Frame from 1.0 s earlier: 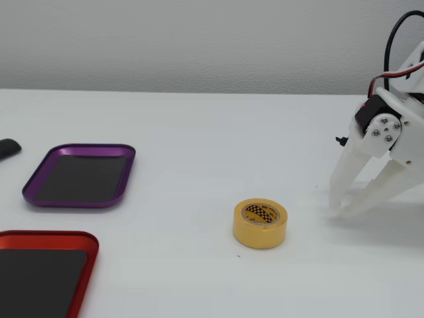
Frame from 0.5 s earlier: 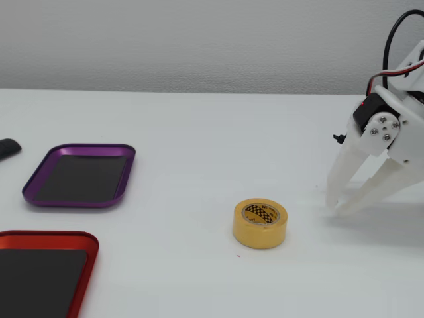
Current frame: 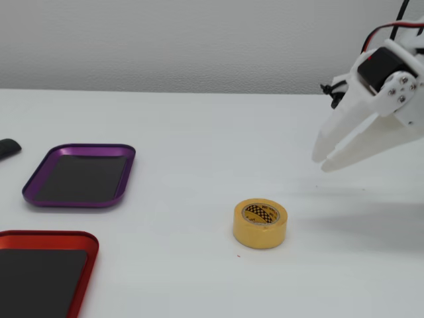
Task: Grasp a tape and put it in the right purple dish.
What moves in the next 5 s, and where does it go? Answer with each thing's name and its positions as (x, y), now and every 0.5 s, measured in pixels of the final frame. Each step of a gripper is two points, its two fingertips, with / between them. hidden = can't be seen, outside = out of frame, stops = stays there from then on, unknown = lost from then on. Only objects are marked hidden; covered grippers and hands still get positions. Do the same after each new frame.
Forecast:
yellow tape roll: (260, 223) (260, 223) (259, 222) (257, 220) (256, 219) (256, 219) (258, 217) (243, 191) (201, 130) (154, 86) (97, 118)
white robot gripper: (316, 160)/(324, 170) (312, 222)/(345, 219) (290, 211)/(324, 211) (269, 199)/(302, 203) (253, 193)/(287, 199) (262, 209)/(296, 213) (267, 213)/(290, 217) (252, 191)/(267, 200) (211, 132)/(219, 149) (164, 91)/(167, 113) (109, 115)/(117, 131)

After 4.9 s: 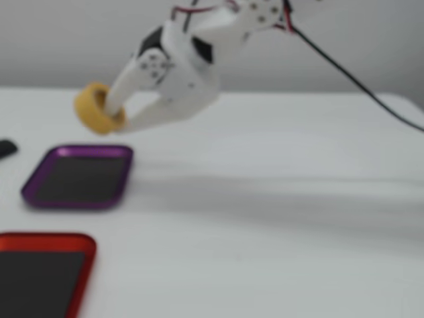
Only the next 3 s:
yellow tape roll: (100, 109) (85, 157) (74, 165) stops
white robot gripper: (109, 112)/(117, 130) (109, 125)/(120, 136) (115, 112)/(141, 128) outside (271, 73)/(303, 105) (282, 169)/(313, 195) (334, 211)/(343, 219)

